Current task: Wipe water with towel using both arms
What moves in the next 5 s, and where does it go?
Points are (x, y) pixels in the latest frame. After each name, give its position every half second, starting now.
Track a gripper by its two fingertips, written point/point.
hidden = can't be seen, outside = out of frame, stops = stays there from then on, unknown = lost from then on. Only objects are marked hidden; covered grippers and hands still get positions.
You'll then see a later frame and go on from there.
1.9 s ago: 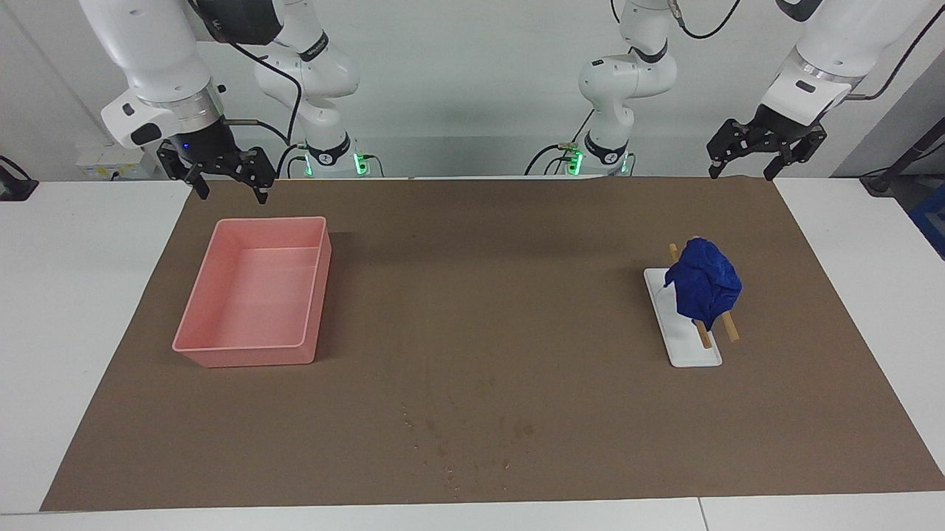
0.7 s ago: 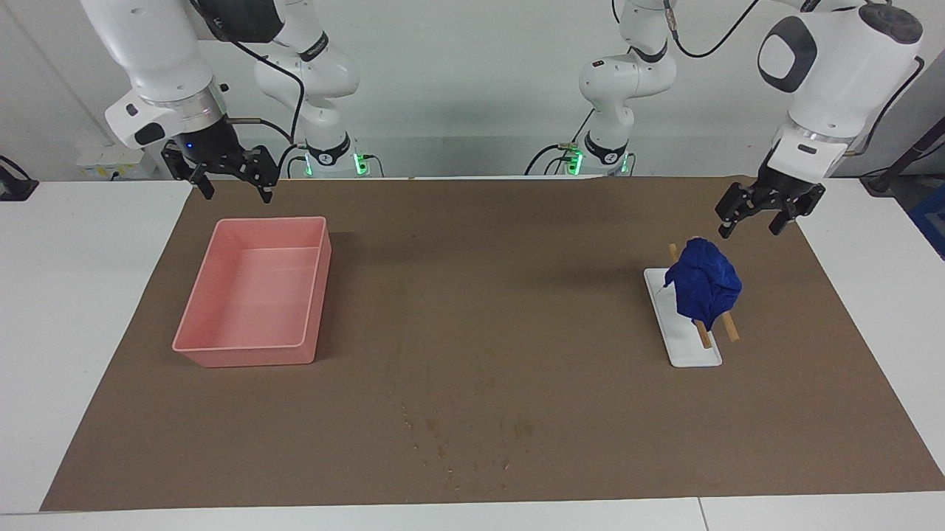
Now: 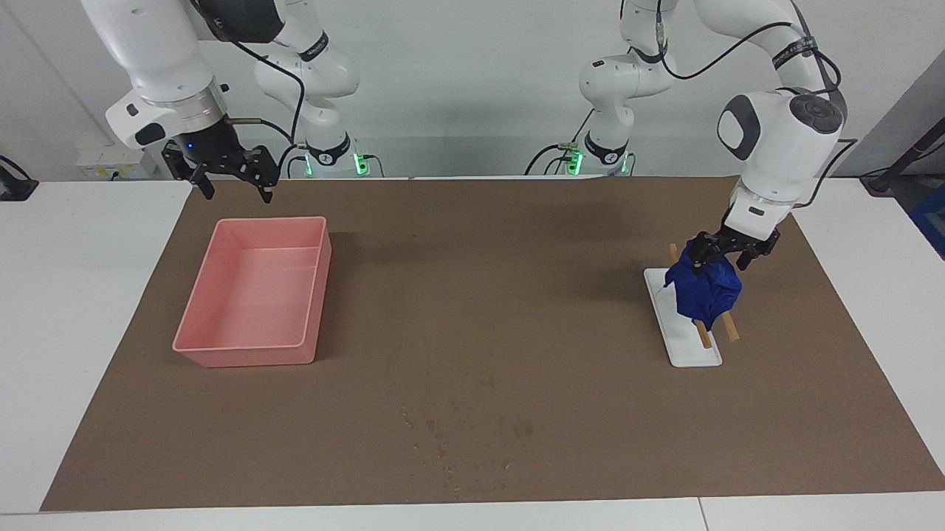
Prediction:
blue towel: (704, 282) (703, 286) (706, 269) (668, 250) (612, 229) (573, 215) (542, 210) (520, 204) (504, 198) stops
robot's left gripper: (699, 273)/(741, 268) (699, 277)/(726, 274) (719, 268)/(727, 267) (686, 246)/(689, 242) (638, 228)/(637, 222) (592, 209)/(592, 203) (562, 206)/(561, 200) (535, 200)/(534, 194) (516, 190)/(515, 185) stops
robot's right gripper: (213, 195)/(267, 199) (214, 195)/(268, 199) (215, 194)/(268, 198) (215, 194)/(269, 198) (216, 194)/(270, 197) (278, 189)/(322, 200) (384, 177)/(406, 197) (459, 174)/(467, 200) (486, 182)/(490, 210) (494, 185)/(500, 213) (503, 196)/(505, 206)

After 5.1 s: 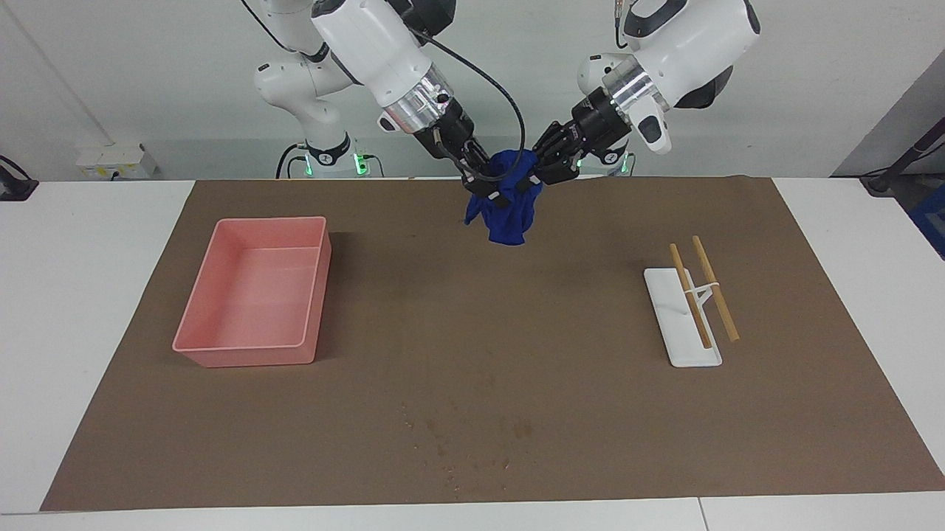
blue towel: (505, 198) (499, 199) (457, 212) (374, 236) (297, 251) (275, 254) (288, 260) (347, 305) (367, 323) (392, 323) (434, 298)
robot's left gripper: (519, 187)/(518, 182) (520, 190)/(518, 176) (564, 212)/(560, 185) (624, 225)/(646, 209) (668, 202)/(713, 195) (696, 188)/(748, 189) stops
robot's right gripper: (503, 198)/(504, 205) (499, 200)/(501, 206) (450, 213)/(453, 218) (373, 235)/(379, 238) (286, 246)/(294, 248) (245, 248)/(254, 249) (266, 250)/(275, 251) (349, 300)/(357, 301) (363, 331)/(371, 332) (408, 331)/(416, 331) (460, 304)/(467, 304)

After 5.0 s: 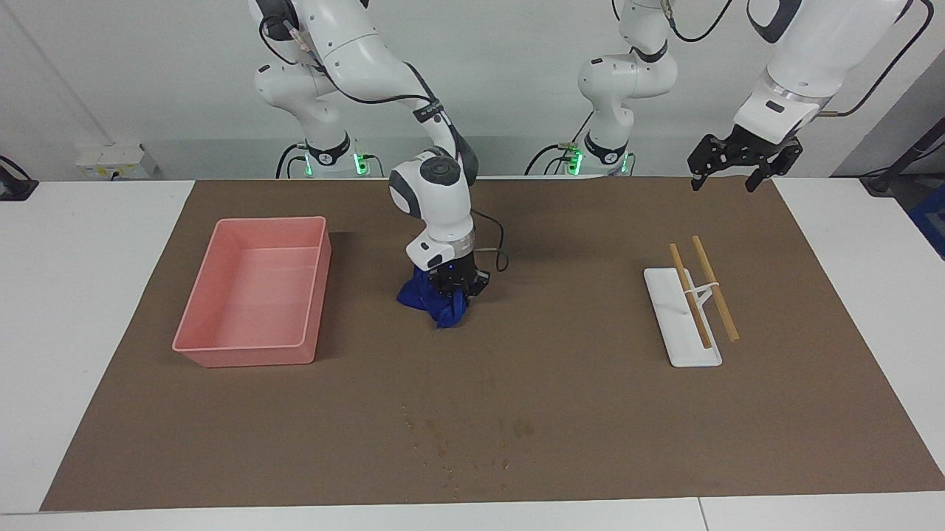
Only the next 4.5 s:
blue towel: (434, 298) (416, 292) (393, 280) (336, 247) (269, 235) (273, 251) (277, 267) (281, 280) stops
robot's right gripper: (459, 304)/(467, 304) (429, 299)/(436, 301) (384, 277)/(392, 279) (316, 229)/(324, 231) (245, 225)/(254, 227) (248, 254)/(256, 255) (245, 256)/(270, 260) (220, 242)/(267, 249) (201, 213)/(254, 219) (196, 182)/(249, 188)

